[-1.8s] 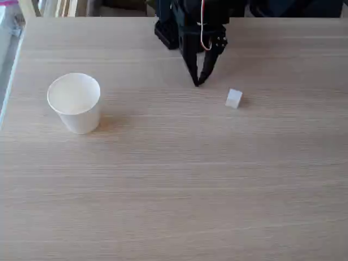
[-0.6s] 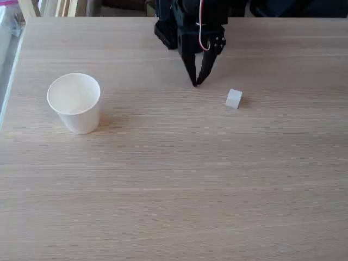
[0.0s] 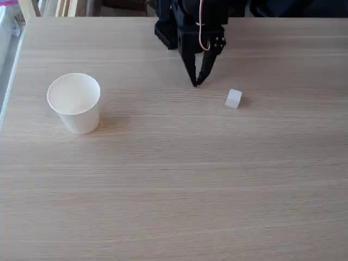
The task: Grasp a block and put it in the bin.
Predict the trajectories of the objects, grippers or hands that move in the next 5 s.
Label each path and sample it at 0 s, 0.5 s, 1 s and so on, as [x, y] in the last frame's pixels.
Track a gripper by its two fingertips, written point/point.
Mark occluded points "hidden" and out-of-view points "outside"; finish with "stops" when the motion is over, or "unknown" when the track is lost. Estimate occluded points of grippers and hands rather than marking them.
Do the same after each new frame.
small white block: [234, 98] [234, 98] [234, 98] [234, 98] [234, 98] [234, 98] [234, 98] [234, 98] [234, 98] [229, 98] [227, 101]
gripper: [196, 84]/[196, 84] [194, 85]/[200, 84] [200, 78]/[216, 77] [218, 71]/[239, 76] [226, 71]/[251, 79] [233, 84]/[258, 91] [226, 91]/[250, 97] [221, 93]/[245, 100] [224, 97]/[248, 103] [223, 99]/[236, 102] [221, 102]/[231, 103]

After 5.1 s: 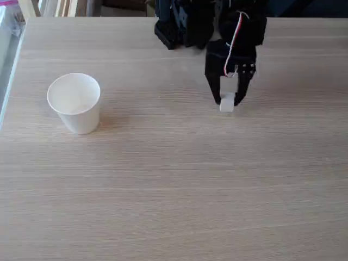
small white block: [227, 102] [193, 106] [151, 104] [106, 95] [79, 92] [67, 95] [81, 106] [86, 111] stops
gripper: [221, 105]/[231, 105] [194, 115]/[206, 115] [147, 107]/[159, 110] [90, 98]/[101, 103] [61, 95]/[68, 101] [65, 88]/[73, 95] [69, 88]/[81, 98] [70, 88]/[84, 100] [76, 92]/[76, 92] [163, 93]/[163, 93] [206, 93]/[206, 93]

